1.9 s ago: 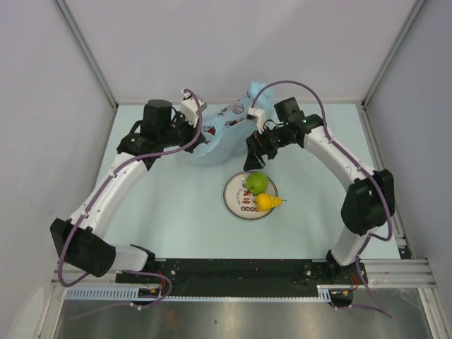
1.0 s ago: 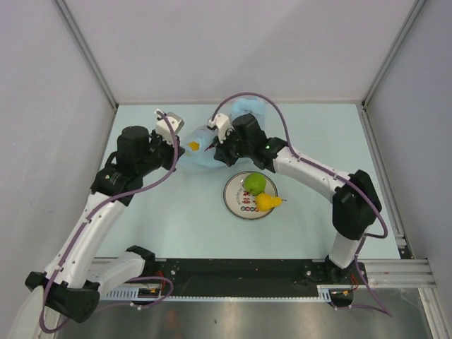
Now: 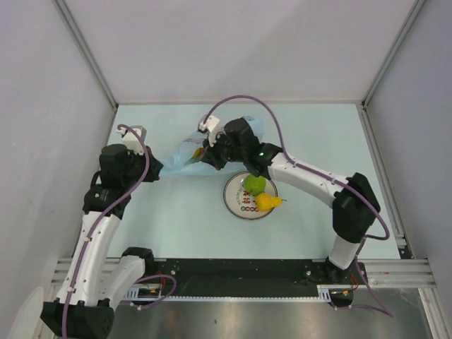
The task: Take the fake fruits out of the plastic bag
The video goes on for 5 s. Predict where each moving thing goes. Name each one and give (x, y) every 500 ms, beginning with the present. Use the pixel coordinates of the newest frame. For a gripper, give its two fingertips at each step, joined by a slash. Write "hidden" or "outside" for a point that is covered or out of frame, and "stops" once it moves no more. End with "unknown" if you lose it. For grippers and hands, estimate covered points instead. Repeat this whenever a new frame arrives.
light blue plastic bag: (210, 148) (177, 158) (177, 194) (183, 199) (183, 194) (181, 191) (179, 189) (177, 187) (180, 188) (176, 191) (175, 190)
red and yellow berry cluster: hidden hidden (177, 188) (177, 200) (179, 202) (178, 199) (176, 197) (174, 193) (176, 189) (165, 185) (162, 183)
small yellow fruit: (198, 153) hidden hidden hidden hidden (144, 209) (143, 208) (142, 208) (142, 204) (140, 206) hidden
robot's left gripper: (161, 164)/(161, 164) (128, 130)/(128, 130) (148, 181)/(148, 181) (161, 198)/(161, 198) (163, 196)/(163, 196) (166, 193)/(166, 193) (160, 189)/(160, 189) (157, 189)/(157, 189) (157, 176)/(157, 176) (150, 175)/(150, 175) (133, 193)/(133, 193)
robot's right gripper: (202, 160)/(202, 160) (198, 141)/(198, 141) (205, 223)/(205, 222) (188, 182)/(193, 174) (182, 180)/(192, 166) (184, 174)/(184, 174) (171, 182)/(183, 169) (167, 180)/(174, 173) (180, 165)/(183, 159) (187, 207)/(189, 198) (180, 203)/(188, 188)

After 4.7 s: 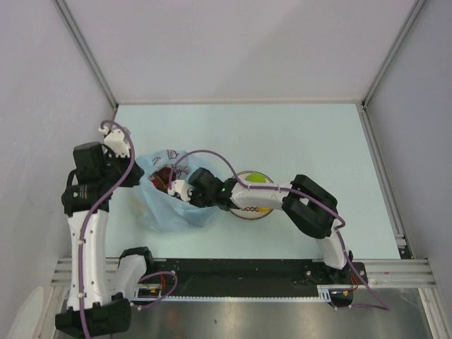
light blue plastic bag: (174, 191) (176, 189) (177, 187) (180, 190) (187, 197) (185, 192) (182, 171) (180, 162) (178, 153) (176, 128) (177, 165)
red and yellow berry cluster: (160, 184) (163, 183) (165, 182) (173, 181) (191, 180) (193, 176) hidden hidden hidden hidden (166, 156)
robot's left gripper: (143, 171)/(143, 171) (134, 198)/(134, 198) (136, 204)/(136, 204) (136, 203)/(136, 203) (137, 192)/(137, 192) (136, 189)/(136, 189) (139, 109)/(139, 109) (147, 128)/(147, 128) (147, 94)/(147, 94) (137, 120)/(137, 120) (144, 180)/(144, 180)
robot's right gripper: (189, 225)/(192, 213) (167, 187)/(177, 172) (171, 179)/(185, 166) (181, 177)/(181, 177) (202, 192)/(205, 184) (181, 158)/(185, 151) (202, 141)/(209, 133) (190, 152)/(196, 143) (206, 145)/(212, 137) (199, 131)/(204, 123) (194, 178)/(198, 168)

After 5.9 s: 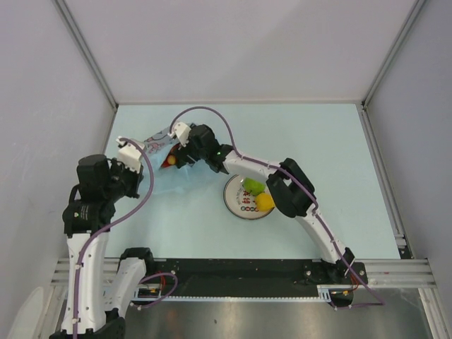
light blue plastic bag: (178, 161) (178, 157) (180, 155) stops
dark red apple: hidden hidden hidden (185, 136) (193, 171) (241, 171) (278, 171) (273, 184) (268, 188) stops
robot's left gripper: (143, 176)/(143, 176) (146, 176)/(146, 176) (149, 178)/(149, 178) (150, 177)/(150, 177) (150, 168)/(150, 168) (152, 164)/(152, 164) (152, 163)/(152, 163) (149, 164)/(149, 164) (149, 167)/(149, 167) (149, 170)/(149, 170) (147, 175)/(147, 175)
robot's right gripper: (184, 155)/(195, 140) (176, 137)/(190, 121) (177, 141)/(186, 132) (181, 138)/(187, 132) (193, 176)/(196, 167) (258, 157)/(264, 148) (282, 176)/(287, 169) (274, 188)/(278, 180) (269, 194)/(275, 181) (252, 165)/(264, 151) (180, 144)/(188, 132)

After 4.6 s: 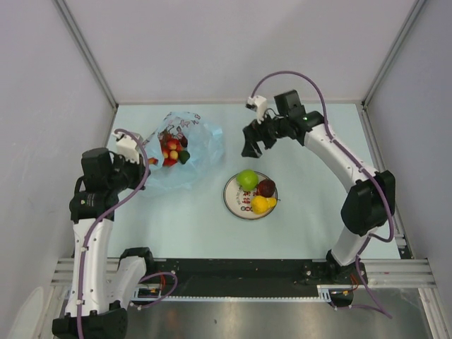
light blue plastic bag: (183, 152) (181, 153) (180, 160) (179, 166) (180, 166) (181, 164) (182, 163) (182, 164) (182, 165) (183, 166) (185, 170)
red and yellow berry cluster: (170, 151) (169, 152) (170, 152) (167, 156) (170, 162) (169, 160) (170, 160) (172, 161) (171, 161) (173, 166) (181, 178)
small yellow fruit: (151, 162) (149, 162) (148, 165) (148, 168) (150, 169) (149, 168) (149, 169) hidden hidden (154, 172) (165, 178)
robot's right gripper: (242, 155)/(254, 141) (175, 155)/(180, 149) (190, 208)/(191, 207) (170, 170)/(172, 166) (200, 170)/(200, 170) (184, 167)/(188, 157) (187, 164)/(190, 151) (185, 168)/(187, 152) (188, 170)/(190, 157) (170, 157)/(174, 143) (178, 170)/(182, 161)

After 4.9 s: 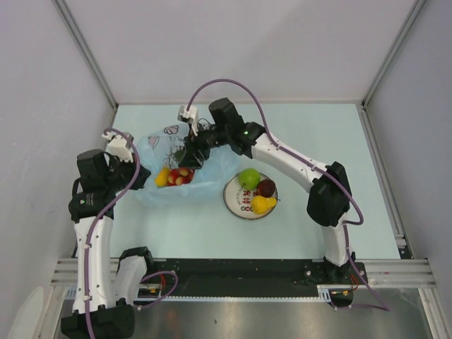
light blue plastic bag: (185, 168) (175, 161) (176, 161) (181, 166) (184, 173) (185, 185) (187, 186) (187, 187) (186, 189) (186, 188) (185, 180)
dark green avocado: (184, 156) (169, 142) (172, 146) (182, 159) (192, 174) (200, 202) (199, 206) (198, 206) hidden (195, 172) (245, 200)
red and yellow berry cluster: (180, 176) (175, 170) (174, 168) (175, 169) (180, 171) (182, 181) (180, 182) hidden (180, 183) (180, 182) (182, 177)
small yellow fruit: (162, 177) (160, 176) (161, 175) (164, 175) (165, 180) (173, 186) (172, 185) hidden (171, 186) (169, 186) hidden
robot's left gripper: (149, 171)/(149, 171) (146, 169)/(146, 169) (141, 169)/(141, 169) (136, 169)/(136, 169) (136, 176)/(136, 176) (136, 191)/(136, 191) (136, 194)/(136, 194) (137, 195)/(137, 195) (139, 190)/(139, 190) (150, 167)/(150, 167) (140, 158)/(140, 158)
robot's right gripper: (179, 166)/(181, 154) (158, 146)/(163, 139) (153, 126)/(156, 122) (175, 158)/(178, 155) (187, 184)/(191, 177) (192, 211)/(198, 194) (188, 208)/(189, 191) (198, 221)/(198, 203) (196, 219)/(196, 204) (197, 184)/(196, 166) (251, 214)/(249, 196)

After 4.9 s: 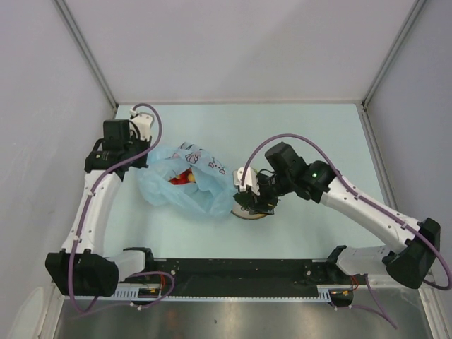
light blue plastic bag: (186, 180) (175, 180) (175, 183) (175, 184) (176, 185) (179, 187) stops
dark green avocado: (245, 200) (244, 198) (240, 208) (244, 209) stops
red and yellow berry cluster: (183, 178) (177, 174) (176, 178) (176, 179) (176, 180) (175, 180) (174, 180) (173, 182) stops
robot's left gripper: (145, 157)/(145, 157) (111, 167)/(111, 167) (113, 170)/(113, 170) (116, 170)/(116, 170) (124, 170)/(124, 170) (139, 169)/(139, 169) (142, 168)/(142, 168) (138, 182)/(138, 182) (135, 182)/(135, 182) (140, 182)/(140, 182) (138, 180)/(138, 180)
robot's right gripper: (249, 212)/(247, 194) (242, 207)/(247, 192) (237, 214)/(243, 200) (241, 221)/(248, 202) (226, 189)/(236, 168) (184, 186)/(189, 169) (168, 180)/(174, 169) (152, 186)/(164, 167) (151, 180)/(161, 164) (161, 174)/(161, 172) (151, 182)/(162, 164)

